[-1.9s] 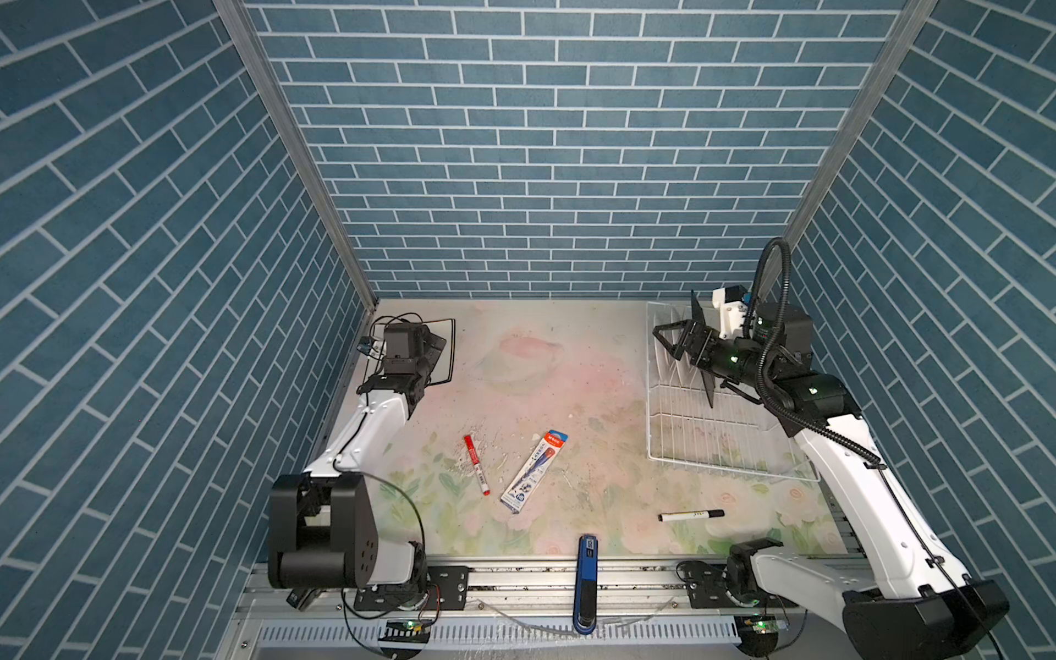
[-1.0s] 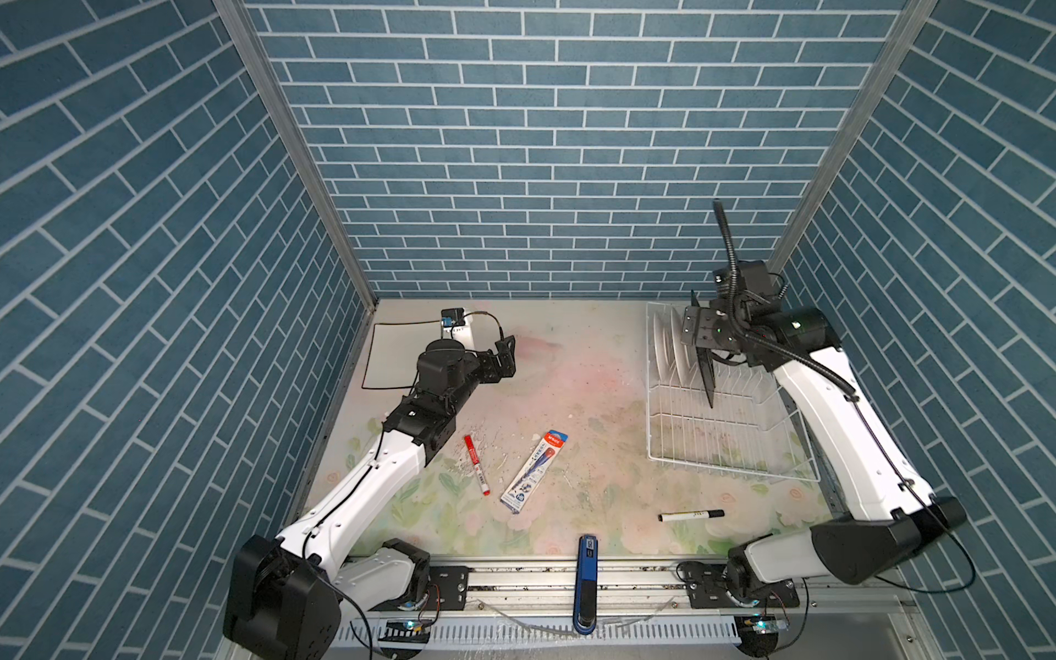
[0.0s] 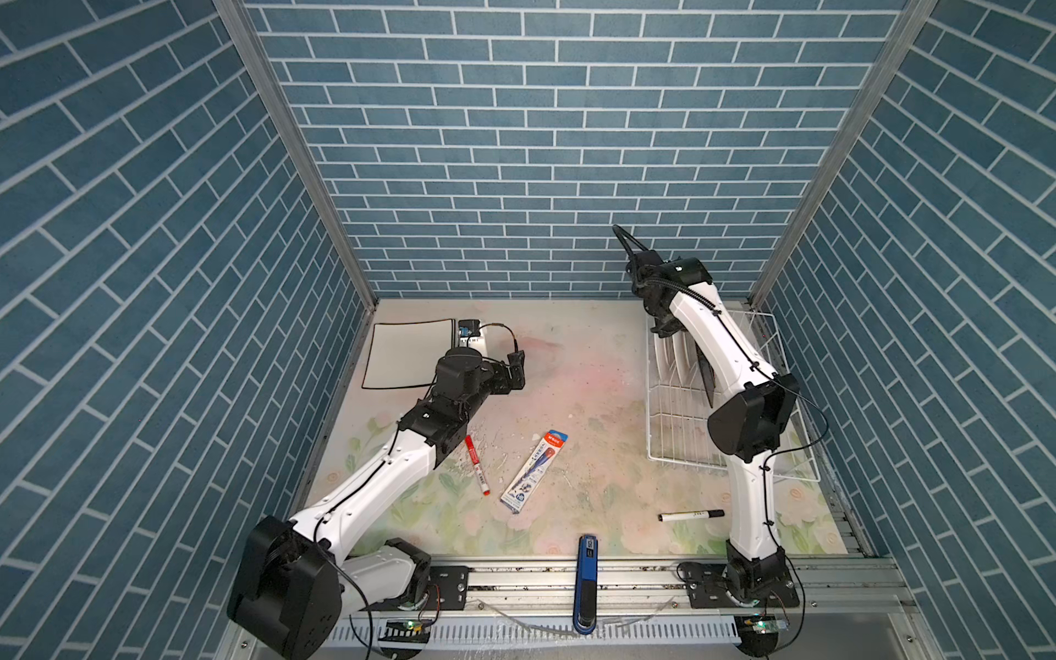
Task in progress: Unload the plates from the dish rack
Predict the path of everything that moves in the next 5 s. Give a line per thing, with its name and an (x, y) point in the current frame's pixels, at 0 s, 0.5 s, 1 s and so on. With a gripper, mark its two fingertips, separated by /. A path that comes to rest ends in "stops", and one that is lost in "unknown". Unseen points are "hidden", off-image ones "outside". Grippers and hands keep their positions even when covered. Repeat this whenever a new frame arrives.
robot's right gripper: (679, 326)/(715, 316) (689, 328)/(714, 323) (688, 336)/(704, 331) (692, 336)/(705, 332) (694, 335)/(706, 332) stops

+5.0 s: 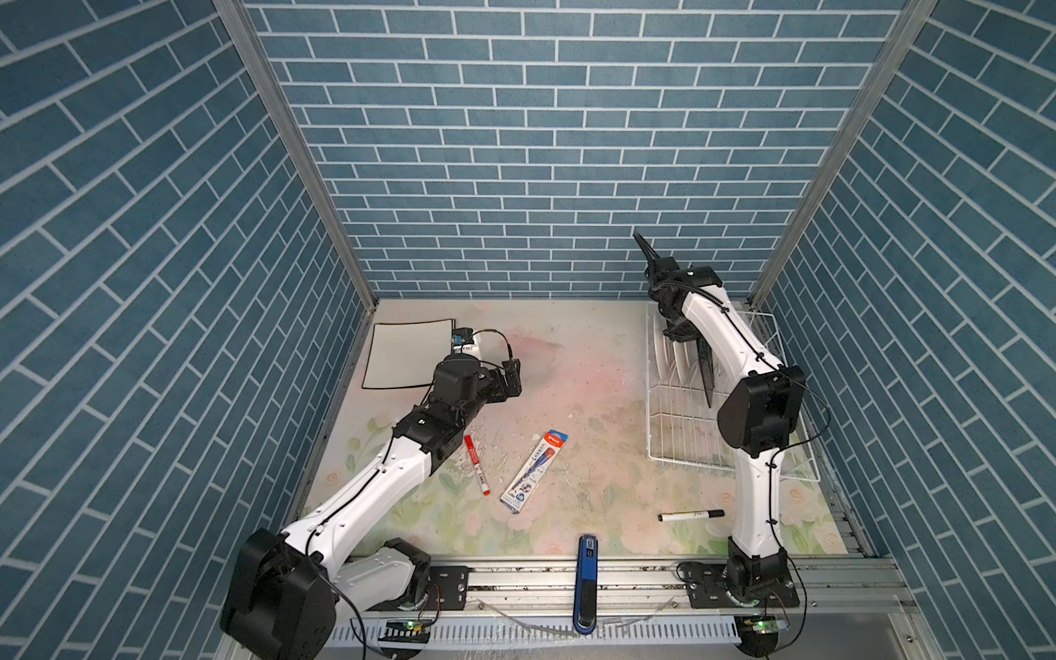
square floral plate: (703, 350) (701, 345) (701, 338) (698, 325) (712, 302) (694, 310) (660, 323) (631, 326) (609, 325) (594, 322) (591, 325)
robot's left gripper: (479, 368)/(519, 363) (479, 367)/(518, 362) (479, 367)/(518, 362) (478, 366)/(518, 361) (479, 366)/(518, 360) (479, 367)/(518, 361) (496, 367)/(531, 361) (520, 360)/(545, 351) (530, 354)/(550, 342) (521, 342)/(537, 328) (532, 337)/(543, 324)
robot's right gripper: (701, 332)/(706, 330) (699, 328)/(705, 326) (699, 321)/(704, 319) (697, 308)/(703, 306) (717, 288)/(724, 286) (728, 298)/(736, 297) (678, 322)/(685, 321) (649, 324)/(653, 326) (640, 324)/(642, 326) (623, 320)/(623, 322) (621, 323)/(621, 325)

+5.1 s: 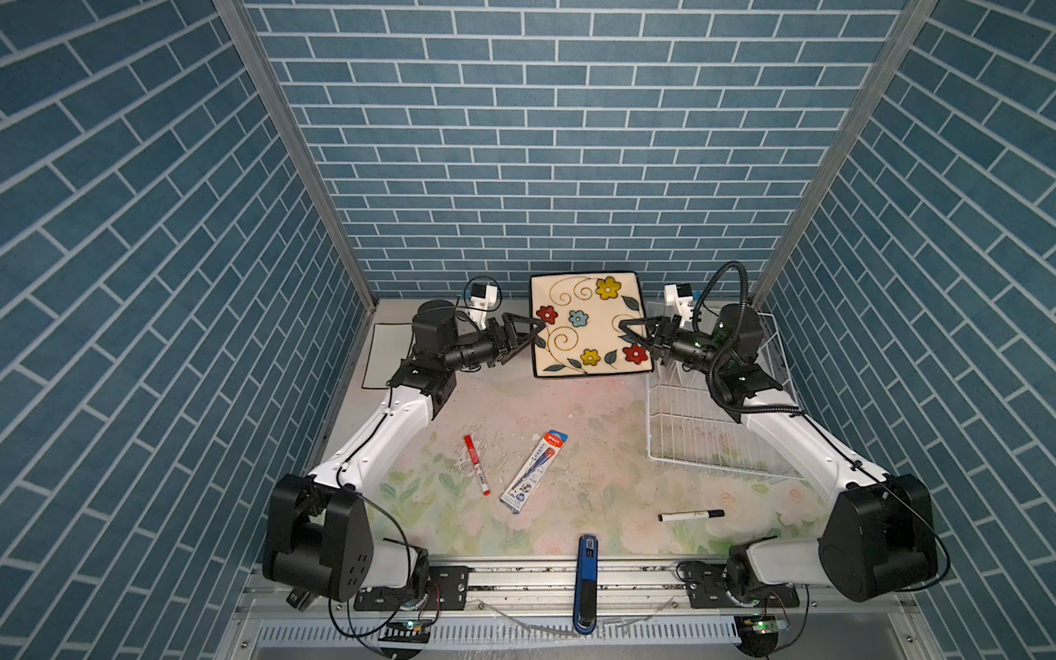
square floral plate: (591, 325) (588, 327) (585, 330) (583, 330) (582, 329) (582, 334) (570, 335) (520, 328) (478, 335) (447, 345) (426, 349)
robot's left gripper: (533, 336)/(543, 324) (545, 337)/(551, 329) (547, 334)/(553, 328) (549, 327)/(551, 323) (549, 325)/(550, 322) (549, 327)/(551, 325) (539, 330)/(540, 327) (489, 329)/(490, 326) (457, 344)/(459, 340) (425, 360)/(426, 356) (407, 360)/(408, 356)
robot's right gripper: (621, 323)/(621, 326) (619, 326)/(619, 328) (613, 328)/(613, 331) (612, 329)/(612, 331) (612, 327)/(612, 329) (613, 320)/(612, 333) (624, 310)/(621, 330) (644, 304)/(640, 323) (658, 304)/(654, 324) stops

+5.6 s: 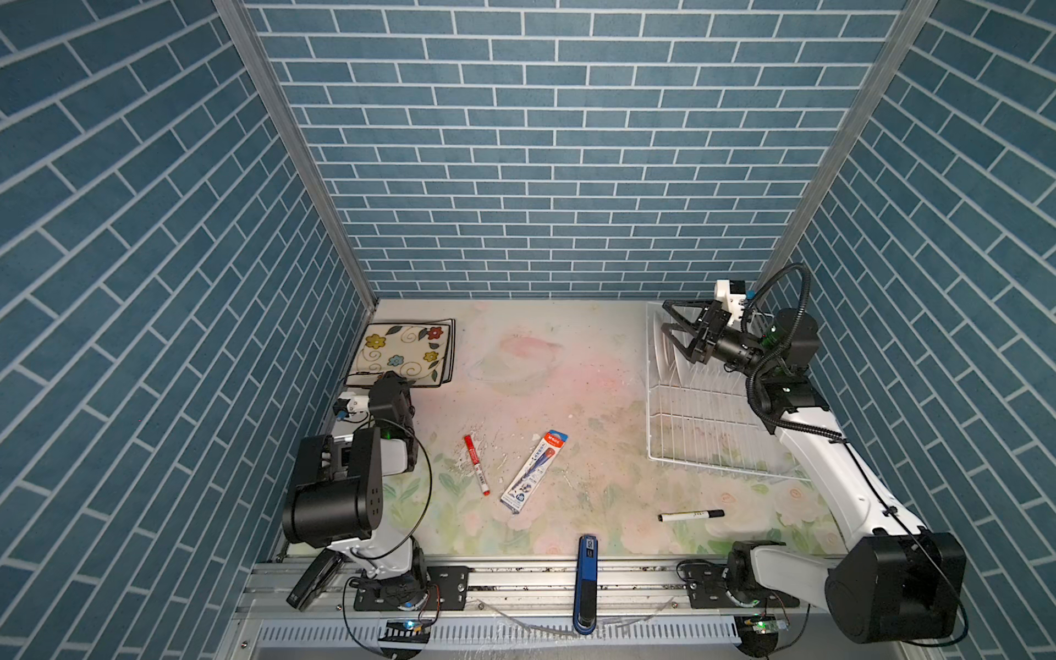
robot's left gripper: (391, 376)/(390, 371) (394, 378)/(393, 374) (396, 376)/(394, 372) (393, 369)/(392, 365) (392, 367)/(391, 363) (393, 368)/(392, 364) (393, 367)/(392, 362) (393, 365)/(392, 361) (393, 366)/(390, 353) stops

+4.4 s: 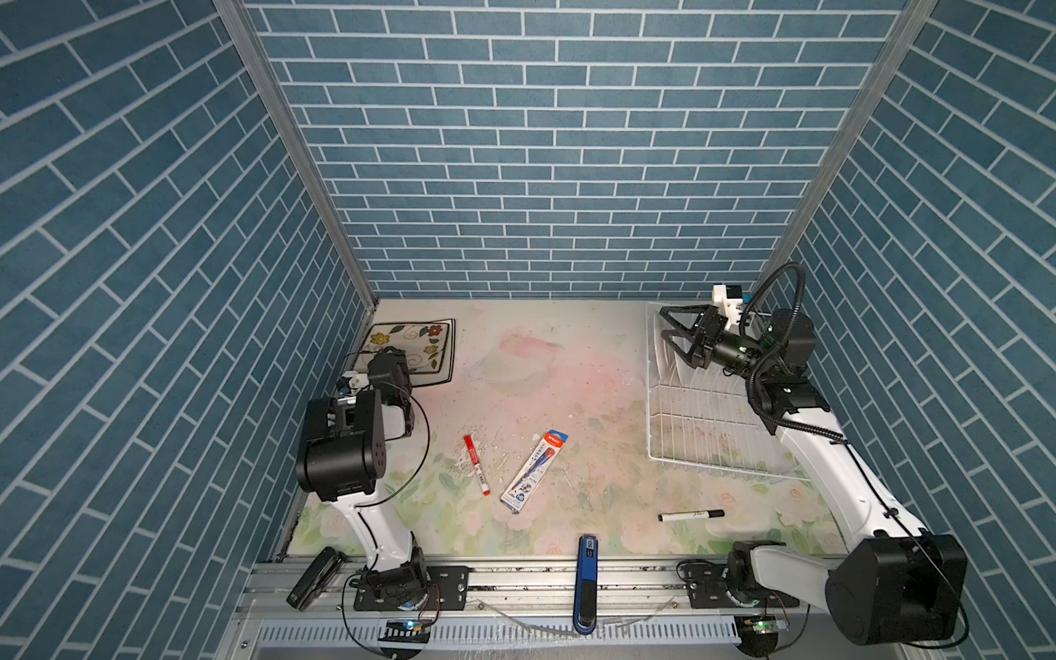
robot's left gripper: (394, 367)/(390, 347) (398, 376)/(394, 352) (399, 378)/(396, 349) (402, 374)/(399, 345) (402, 375)/(401, 344) (402, 378)/(402, 344) (402, 379)/(403, 343) (399, 384)/(401, 347) (399, 382)/(402, 344) (401, 386)/(406, 348) (402, 391)/(407, 353)

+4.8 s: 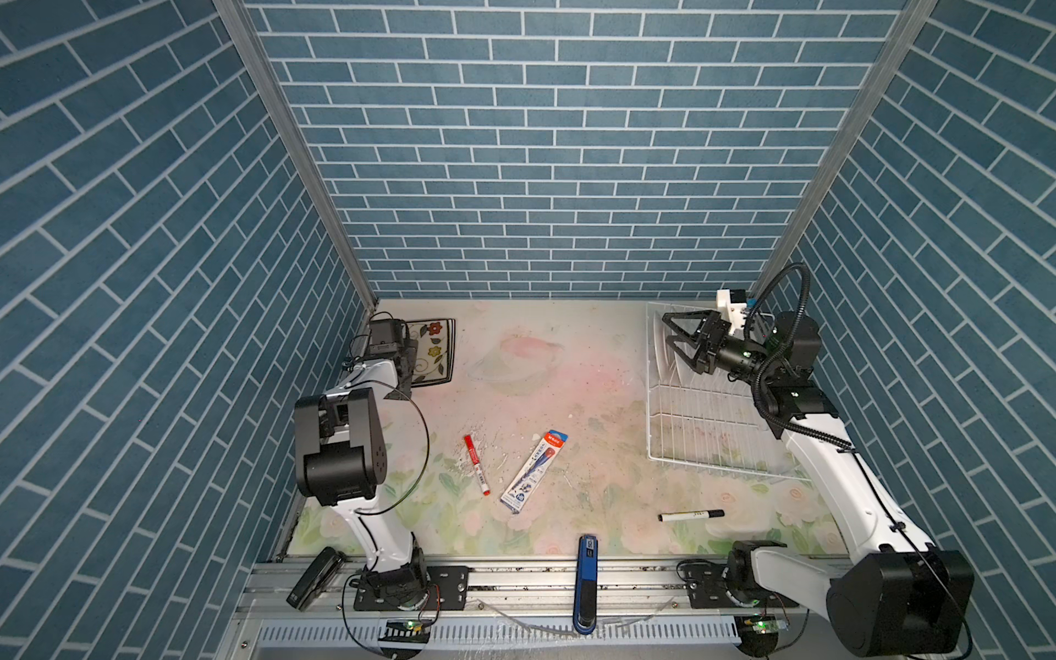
robot's left gripper: (402, 387)/(407, 350) (399, 394)/(405, 356) (390, 411)/(400, 371) (410, 375)/(441, 346) (463, 364)/(499, 352) (486, 375)/(521, 368) (487, 383)/(521, 373) stops
robot's right gripper: (665, 317)/(667, 338) (668, 317)/(670, 338) (671, 324)/(676, 344) (691, 349)/(721, 368) (697, 373)/(741, 384) (676, 370)/(716, 370) (664, 360)/(696, 358) (668, 354)/(693, 351) (671, 350)/(691, 345) stops

